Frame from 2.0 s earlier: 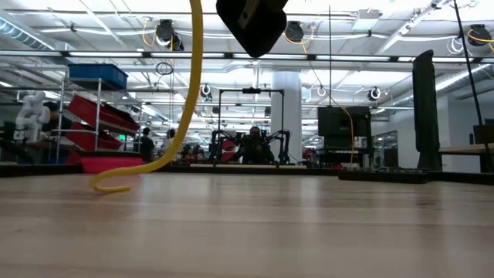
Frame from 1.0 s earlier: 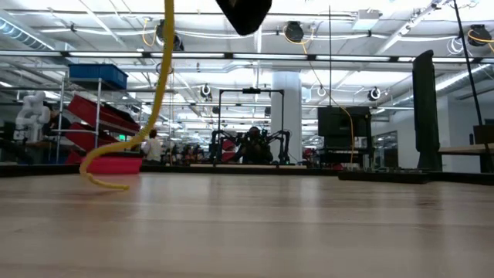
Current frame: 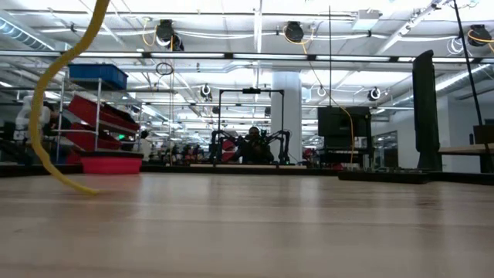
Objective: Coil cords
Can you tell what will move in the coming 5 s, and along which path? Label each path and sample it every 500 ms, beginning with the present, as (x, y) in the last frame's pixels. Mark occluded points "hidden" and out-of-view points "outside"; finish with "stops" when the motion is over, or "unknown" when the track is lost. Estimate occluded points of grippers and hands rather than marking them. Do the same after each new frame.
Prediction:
yellow cord: (42, 88) (36, 90) (41, 93) (62, 97) (83, 100) (94, 102) (105, 105) (117, 107) (66, 142) (16, 178) hidden

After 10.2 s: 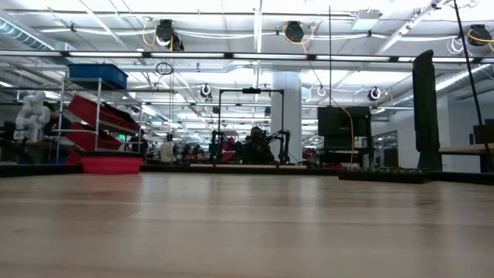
yellow cord: hidden hidden hidden hidden hidden (44, 36) (69, 24) (62, 25) (36, 19) (49, 26) (51, 31)

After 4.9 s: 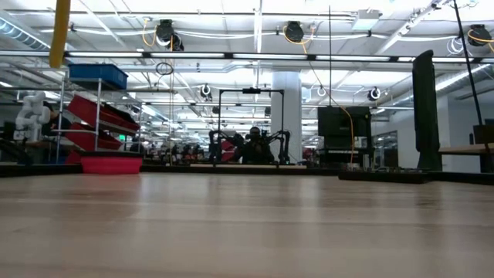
yellow cord: (60, 32) (40, 32) (40, 27) (27, 15) hidden hidden hidden hidden hidden hidden hidden

